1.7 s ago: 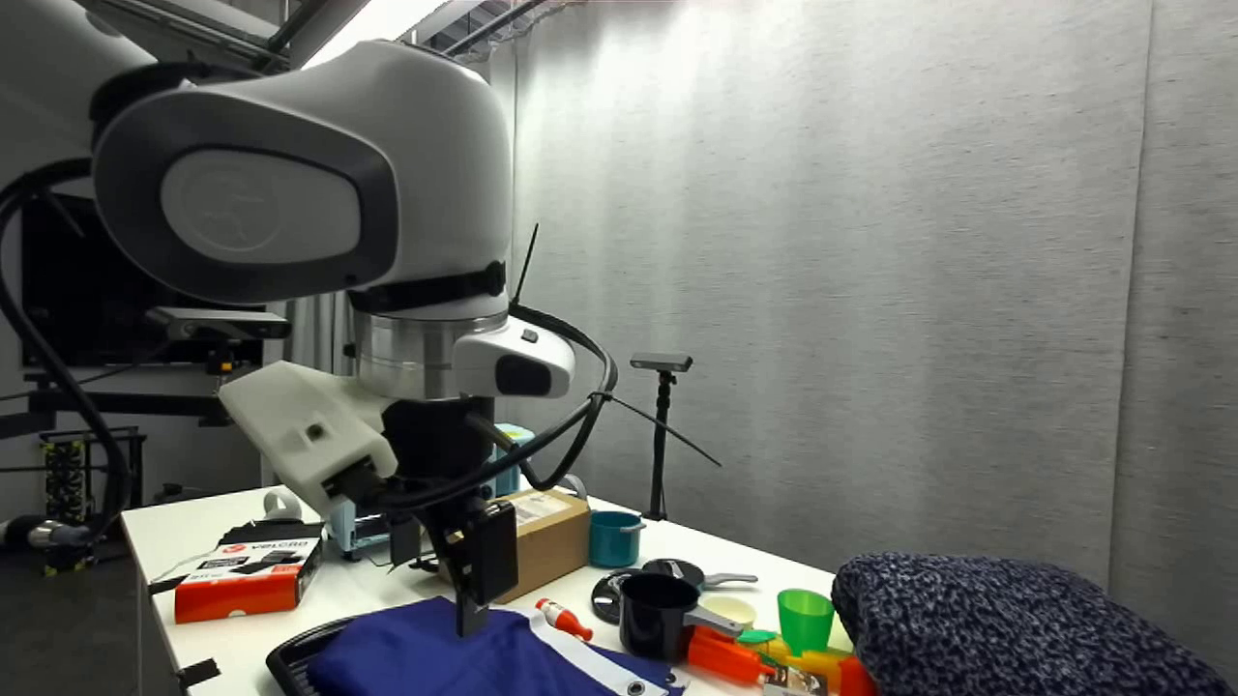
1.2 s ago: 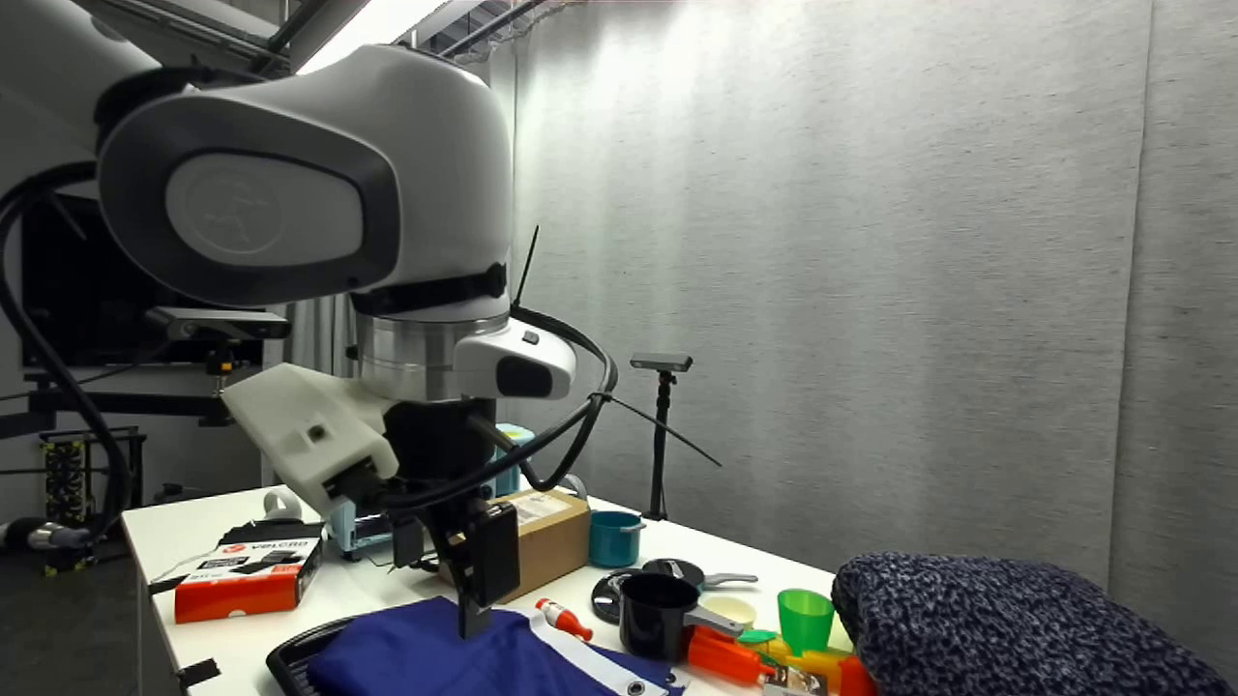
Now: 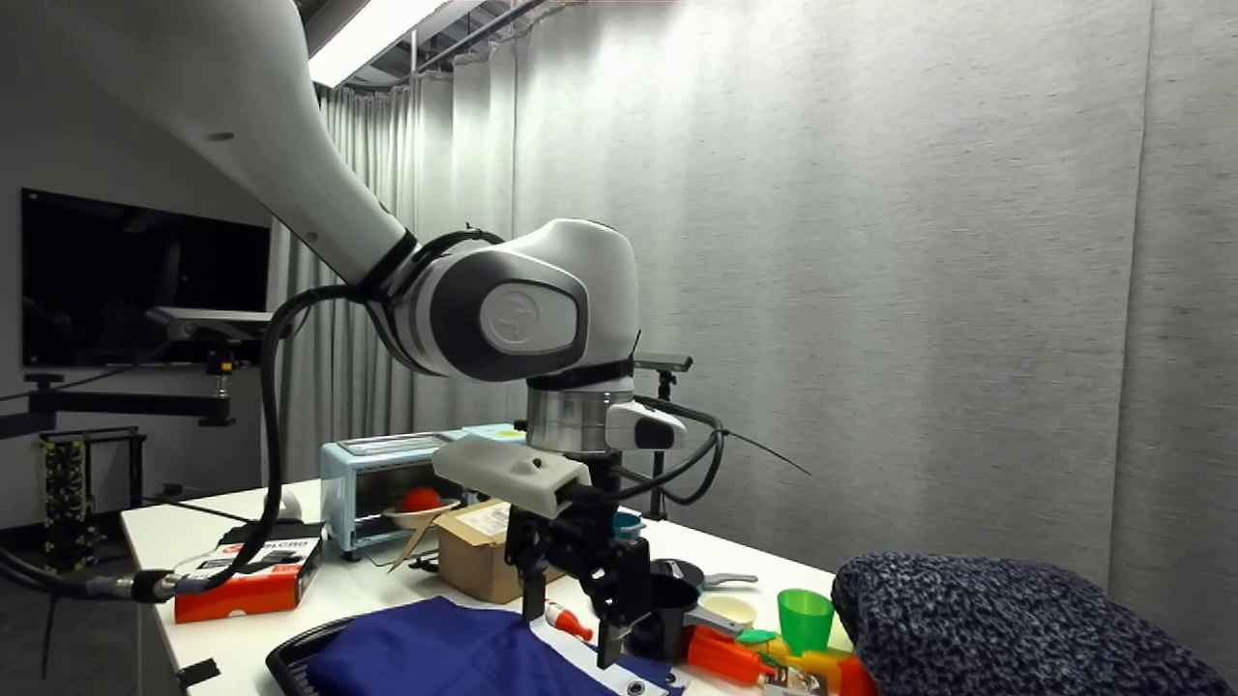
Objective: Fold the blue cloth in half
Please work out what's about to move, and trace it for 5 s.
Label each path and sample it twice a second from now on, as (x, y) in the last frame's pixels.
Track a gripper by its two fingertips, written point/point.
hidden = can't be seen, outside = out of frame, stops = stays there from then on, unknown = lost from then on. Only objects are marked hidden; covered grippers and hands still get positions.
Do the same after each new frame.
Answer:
blue cloth: (487, 671) (487, 671) (487, 671) (487, 671) (487, 671) (485, 665) (479, 653) (473, 642) (458, 633) (435, 626) (419, 624)
gripper: (607, 662)/(537, 621) (609, 665)/(539, 623) outside outside outside outside outside (496, 599)/(494, 598) (420, 570)/(418, 570) (375, 554)/(374, 554) (375, 547)/(373, 546)

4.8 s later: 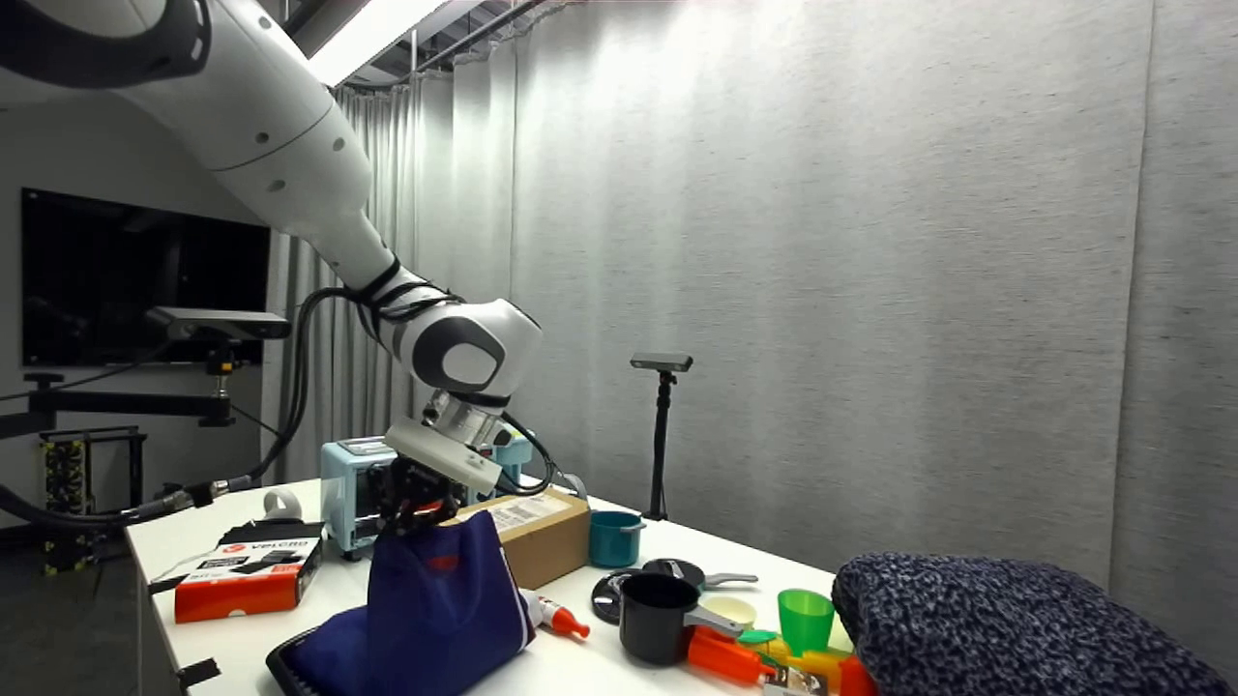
blue cloth: (422, 623) (415, 627) (410, 642) stops
gripper: (383, 547)/(381, 546) (364, 563)/(363, 562) (369, 584)/(348, 567) (458, 562)/(409, 528) (517, 644)/(472, 596) (502, 687)/(486, 665) (465, 679)/(465, 678) (446, 668)/(446, 667) (416, 633)/(415, 633) (392, 652)/(392, 652) (395, 656)/(395, 656)

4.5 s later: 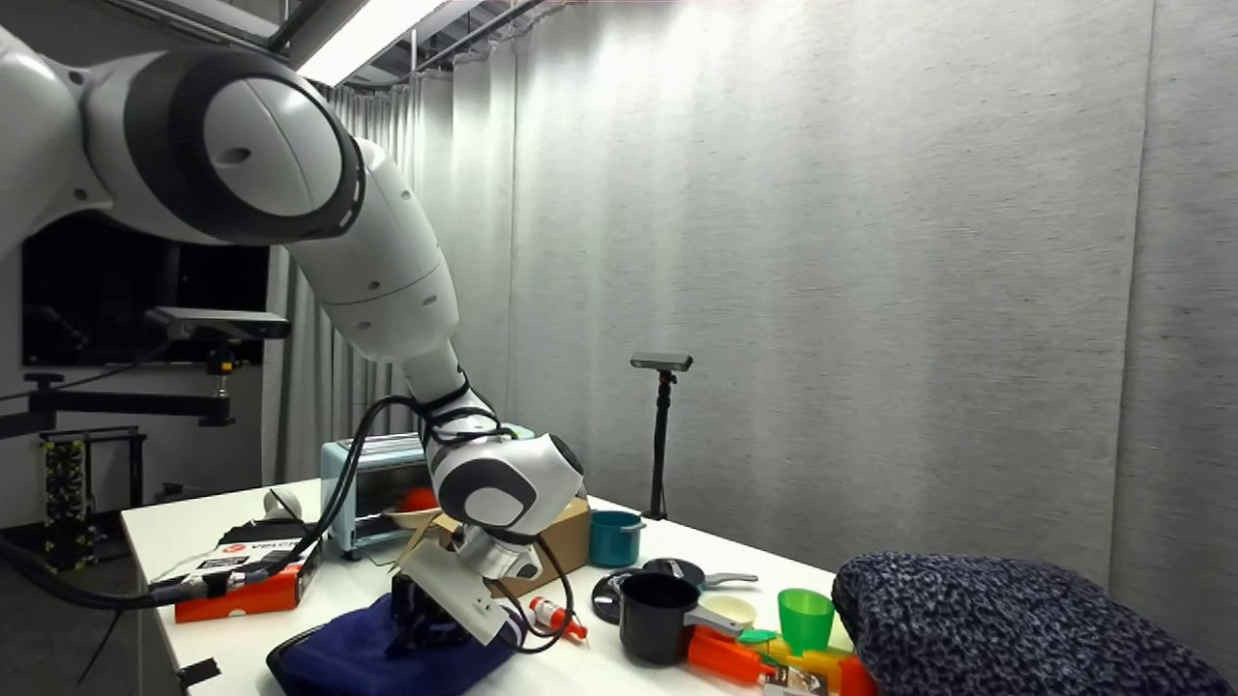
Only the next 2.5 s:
gripper: (392, 654)/(392, 653) (395, 656)/(395, 656) (437, 619)/(437, 619) (520, 590)/(520, 590) (549, 599)/(548, 599) unknown

